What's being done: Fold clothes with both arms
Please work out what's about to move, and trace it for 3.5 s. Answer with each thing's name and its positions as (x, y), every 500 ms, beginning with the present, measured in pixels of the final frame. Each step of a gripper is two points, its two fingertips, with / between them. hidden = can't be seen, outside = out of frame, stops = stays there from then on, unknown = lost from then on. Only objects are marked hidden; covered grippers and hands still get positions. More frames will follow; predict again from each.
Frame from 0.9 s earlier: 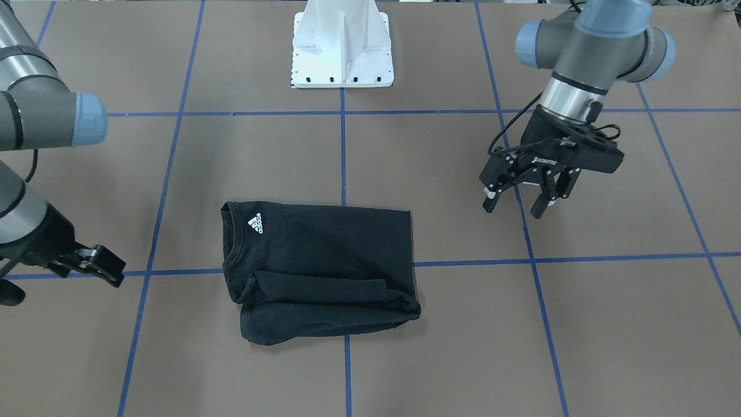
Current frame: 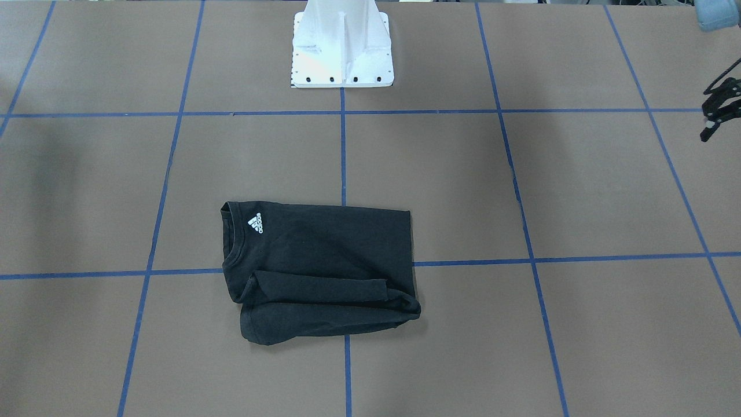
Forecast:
robot's left gripper: outside/(700, 141) outside/(733, 136) outside outside outside outside outside outside

